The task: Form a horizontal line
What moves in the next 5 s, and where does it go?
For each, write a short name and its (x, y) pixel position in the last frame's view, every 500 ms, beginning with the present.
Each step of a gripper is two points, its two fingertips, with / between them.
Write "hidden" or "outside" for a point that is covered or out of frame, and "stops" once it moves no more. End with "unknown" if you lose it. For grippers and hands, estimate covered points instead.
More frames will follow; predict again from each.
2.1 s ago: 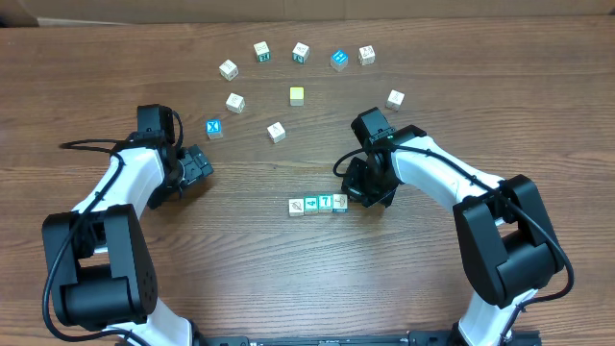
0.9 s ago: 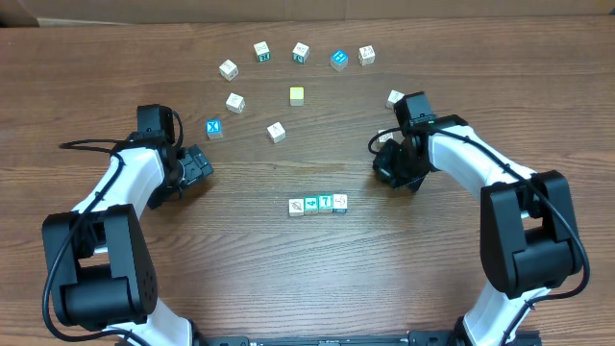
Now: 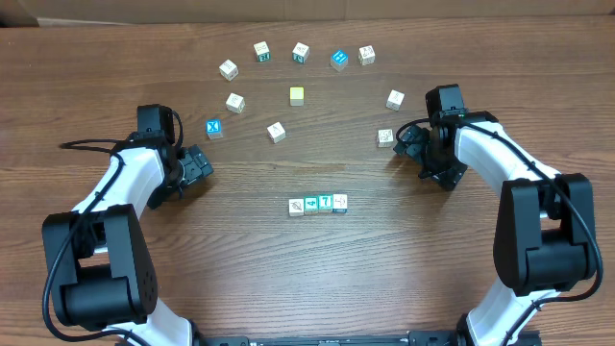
robot's left gripper: (164, 195)/(201, 171) (165, 195)/(201, 171) (164, 195)/(201, 171) (164, 195)/(201, 171) (164, 195)/(201, 171) (168, 194)/(205, 171) (193, 177)/(234, 159) (215, 172)/(258, 160) (216, 178)/(260, 167) (213, 210)/(256, 199) (214, 219)/(257, 208)

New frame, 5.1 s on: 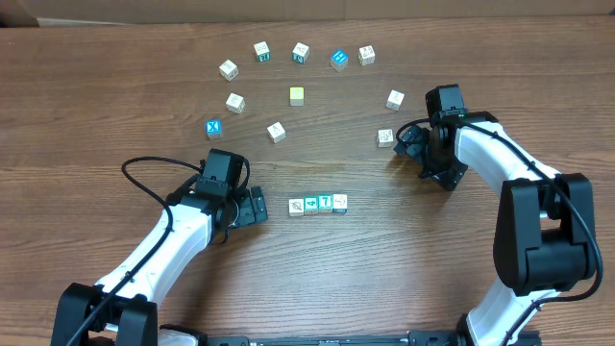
robot's left gripper: (215, 217)/(258, 207) (226, 208)/(269, 201) (245, 194)/(287, 199) (252, 189)/(293, 195) (255, 185)/(296, 192) (252, 192)/(293, 200) (252, 190)/(293, 198) (249, 190)/(290, 200) (245, 197)/(285, 210) (239, 203)/(280, 217) (234, 209)/(276, 222)

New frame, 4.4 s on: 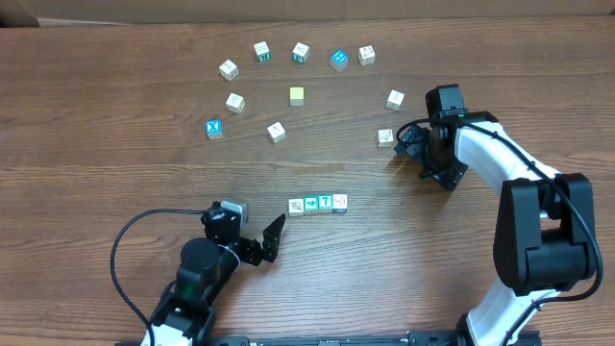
robot's left gripper: (240, 204)/(281, 217) (235, 209)/(277, 222) (228, 217)/(271, 229) (219, 207)/(264, 221) (210, 202)/(257, 216) stops

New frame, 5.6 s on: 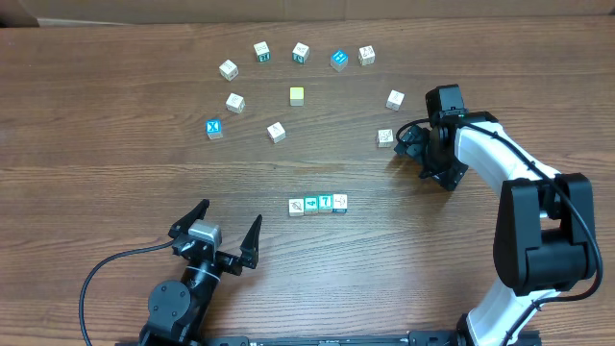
robot's right gripper: (404, 153)/(439, 178) (404, 153)/(439, 178) (412, 158)/(448, 183) (420, 148)/(458, 171) (415, 157)/(455, 175) (397, 167)/(438, 173) (397, 167)/(437, 171) (398, 168)/(438, 172) (398, 169)/(438, 173) (400, 168)/(440, 171) (403, 174)/(444, 175)

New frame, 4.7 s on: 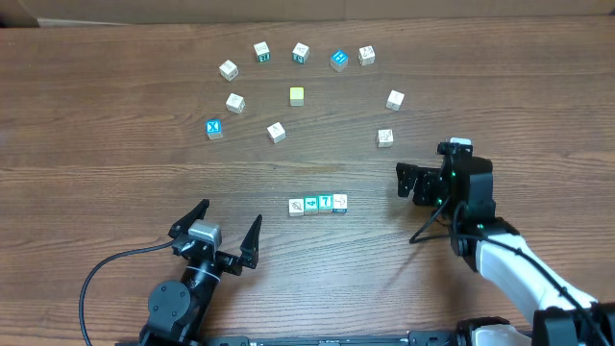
robot's right gripper: (401, 167)/(442, 170) (404, 176)/(445, 177) (405, 175)/(446, 176) (406, 175)/(448, 175) (414, 182)/(456, 182) (417, 189)/(459, 187) (415, 201)/(457, 199) (417, 204)/(459, 202) (418, 206)/(462, 203) (419, 205)/(464, 201) (421, 203)/(466, 199)

